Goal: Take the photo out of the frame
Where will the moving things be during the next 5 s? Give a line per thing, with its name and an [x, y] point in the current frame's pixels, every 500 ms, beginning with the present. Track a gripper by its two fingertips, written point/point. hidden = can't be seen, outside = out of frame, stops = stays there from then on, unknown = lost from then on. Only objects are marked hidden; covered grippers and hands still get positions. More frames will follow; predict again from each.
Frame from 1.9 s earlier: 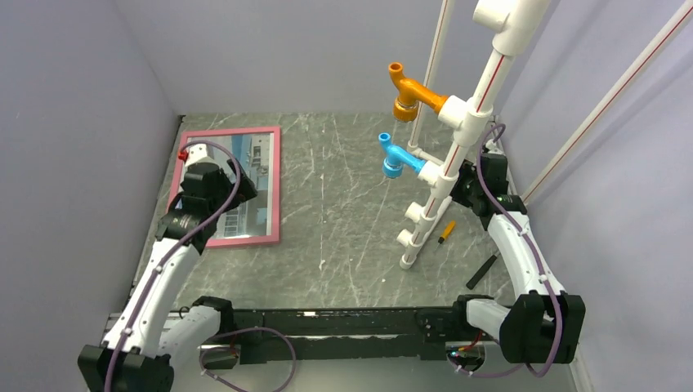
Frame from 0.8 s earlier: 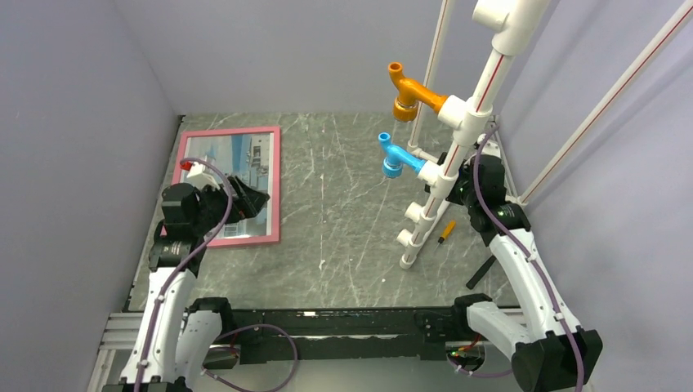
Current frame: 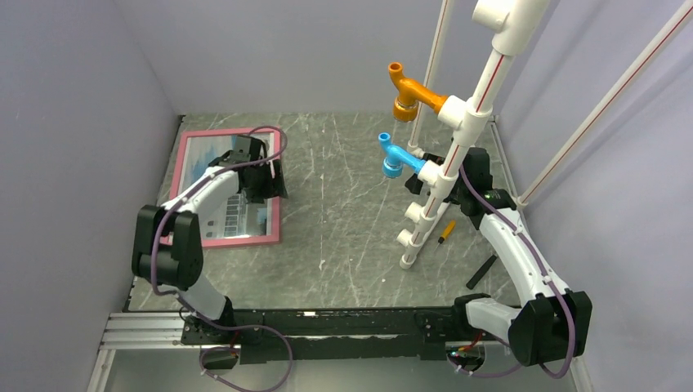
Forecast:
pink picture frame: [224, 185] [224, 185] [224, 185] [239, 188] [265, 193] [280, 195] [280, 195] [280, 195] [280, 195] [280, 195] [292, 197]
robot's left gripper: [265, 201]/[286, 196] [270, 208]/[281, 207] [275, 207]/[279, 207] [281, 209]/[286, 209] [313, 212]/[317, 213] [339, 210]/[340, 210] [321, 209]/[340, 212] [322, 211]/[335, 212] [327, 211]/[335, 212] [330, 211]/[335, 212] [336, 211]/[341, 212]
robot's right gripper: [407, 183]/[435, 190] [407, 182]/[434, 189] [405, 186]/[431, 193] [403, 189]/[429, 196] [393, 191]/[418, 198] [377, 188]/[399, 197] [386, 187]/[410, 197] [394, 195]/[420, 205] [395, 196]/[420, 206] [389, 197]/[414, 207] [372, 185]/[392, 195]

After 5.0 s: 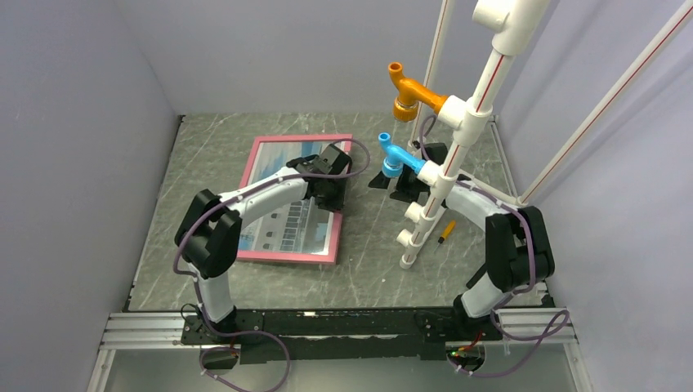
pink picture frame: [293, 197] [303, 202] [304, 205] [304, 207] [304, 194] [305, 193] [306, 193] [307, 193] [296, 183] [284, 178] [287, 175]
robot's left gripper: [337, 211]/[342, 211] [345, 220]/[351, 220] [348, 222]/[353, 223] [324, 223]/[346, 229] [300, 245]/[330, 264] [306, 238]/[332, 254] [303, 233]/[322, 246] [310, 235]/[316, 239] [288, 223]/[295, 228] [268, 205]/[277, 208] [281, 192]/[289, 194]
robot's right gripper: [370, 184]/[390, 195] [352, 185]/[367, 196] [342, 188]/[348, 194] [344, 191]/[346, 194] [346, 180]/[350, 185] [346, 180]/[351, 185] [345, 181]/[350, 186] [346, 180]/[350, 186] [358, 165]/[384, 178] [373, 164]/[402, 172] [367, 148]/[395, 158]

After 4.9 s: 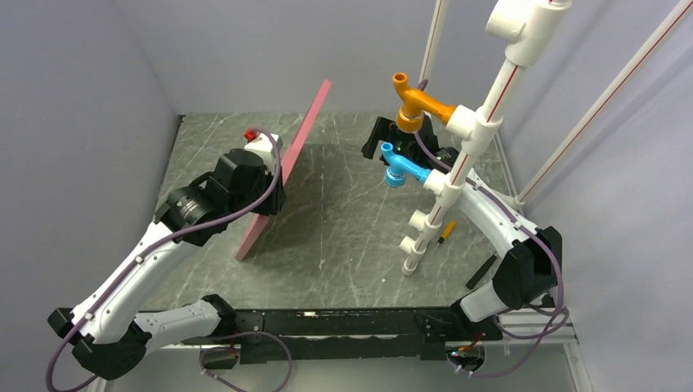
pink picture frame: [283, 174] [321, 176] [309, 180] [313, 188] [317, 196] [318, 200] [318, 204] stops
orange-handled screwdriver: [445, 234] [445, 234] [445, 234] [445, 234] [445, 234] [445, 234] [445, 234] [446, 232] [449, 219] [396, 191] [385, 191]
robot's left gripper: [278, 195]/[287, 197] [297, 180]/[304, 180] [267, 182]/[271, 179] [262, 212]/[265, 209] [262, 224]/[265, 220] [249, 242]/[261, 230] [256, 234]/[273, 225] [289, 236]/[306, 234] [304, 229]/[318, 228] [349, 214]/[362, 213] [375, 210]/[385, 209]
robot's right gripper: [365, 149]/[394, 158] [390, 145]/[416, 157] [395, 164]/[422, 173] [399, 178]/[426, 186] [415, 192]/[443, 203] [446, 211]/[467, 228] [448, 219]/[459, 229] [446, 225]/[452, 230] [459, 215]/[460, 216] [401, 171]/[402, 172] [388, 177]/[389, 177]

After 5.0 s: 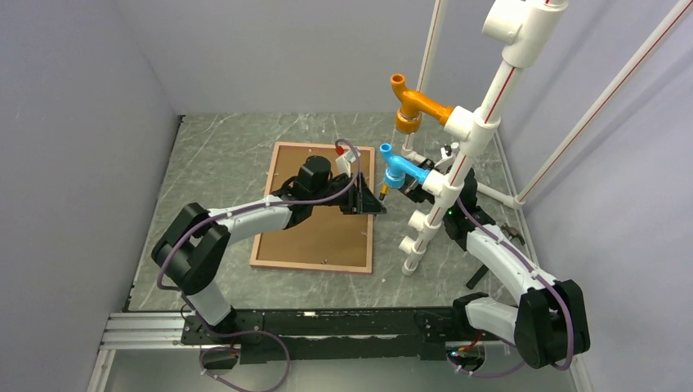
orange-handled screwdriver: [384, 192] [378, 197] [370, 208] [367, 213] [368, 213] [387, 197] [391, 189] [379, 185] [378, 185] [378, 181] [378, 179]
robot's left gripper: [378, 211]/[385, 210] [373, 218]/[373, 218] [359, 227]/[359, 227] [359, 231]/[359, 231] [355, 224]/[360, 230] [273, 210]/[295, 208] [248, 206]/[272, 197] [244, 213]/[267, 206] [258, 218]/[269, 214] [266, 218]/[270, 216] [267, 218]/[270, 216]
robot's right gripper: [388, 177]/[388, 177] [378, 181]/[393, 187] [369, 202]/[379, 205] [368, 206]/[372, 208] [368, 207]/[370, 208] [388, 190]/[391, 191] [392, 184]/[396, 184] [377, 179]/[381, 179] [373, 177]/[377, 177] [375, 177]/[378, 177] [373, 168]/[377, 168]

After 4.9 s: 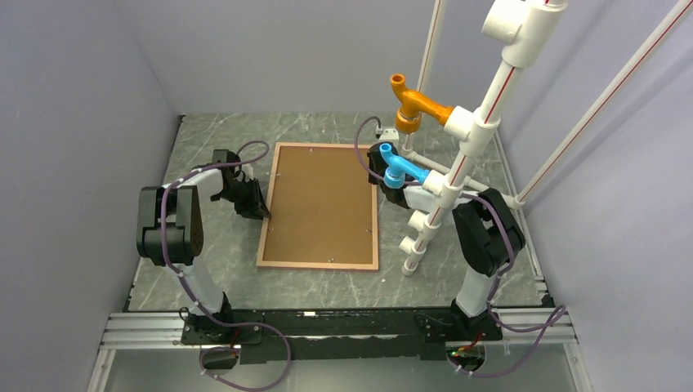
orange-handled screwdriver: [378, 179] [376, 178] [380, 173] [374, 201] [375, 210] [377, 214] [375, 216] [386, 203] [402, 195] [398, 203] [379, 211]
robot's left gripper: [267, 218]/[270, 216] [267, 218]/[271, 216] [267, 218]/[271, 216] [270, 219]/[274, 217] [270, 219]/[274, 217] [270, 219]/[274, 217] [270, 219]/[274, 217] [271, 220]/[275, 218] [260, 236]/[264, 233] [266, 237]/[266, 237] [260, 229]/[274, 216]
robot's right gripper: [374, 169]/[377, 169] [369, 167]/[373, 167] [378, 167]/[382, 167] [372, 205]/[375, 204] [375, 207]/[379, 206] [376, 211]/[379, 210] [372, 218]/[375, 217] [389, 191]/[393, 191] [401, 188]/[405, 188] [394, 201]/[397, 201] [379, 206]/[383, 206]

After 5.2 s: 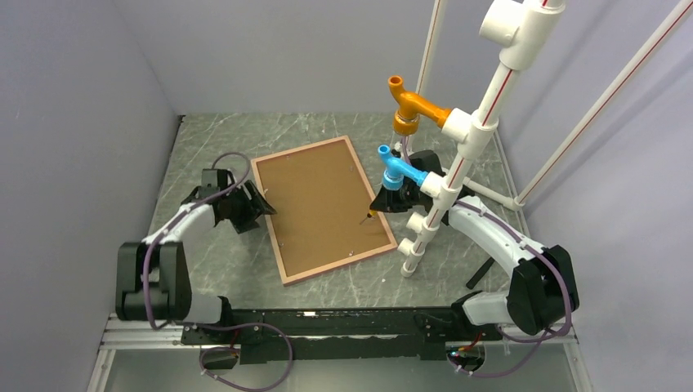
pink picture frame: [321, 208] [328, 206] [333, 207] [328, 206] [327, 207] [327, 207] [327, 208] [328, 208] [332, 205] [334, 204] [341, 203]
orange-handled screwdriver: [372, 212] [364, 213] [354, 212] [361, 216] [378, 230] [379, 235] [371, 234] [360, 229] [342, 219] [322, 229] [323, 226]
robot's left gripper: [259, 224]/[275, 212] [278, 226]/[283, 223] [284, 228]/[288, 225] [278, 224]/[282, 222] [278, 225]/[281, 223] [278, 225]/[281, 223] [278, 225]/[281, 223] [276, 229]/[279, 228] [283, 225]/[286, 223] [286, 224]/[289, 222] [291, 223]/[291, 223]
robot's right gripper: [372, 206]/[376, 206] [364, 207]/[366, 206] [351, 206]/[353, 206] [360, 211]/[363, 211] [378, 226]/[382, 226] [377, 232]/[380, 232] [367, 234]/[370, 234] [365, 224]/[368, 224] [338, 213]/[341, 213] [319, 224]/[322, 224] [325, 218]/[327, 218]

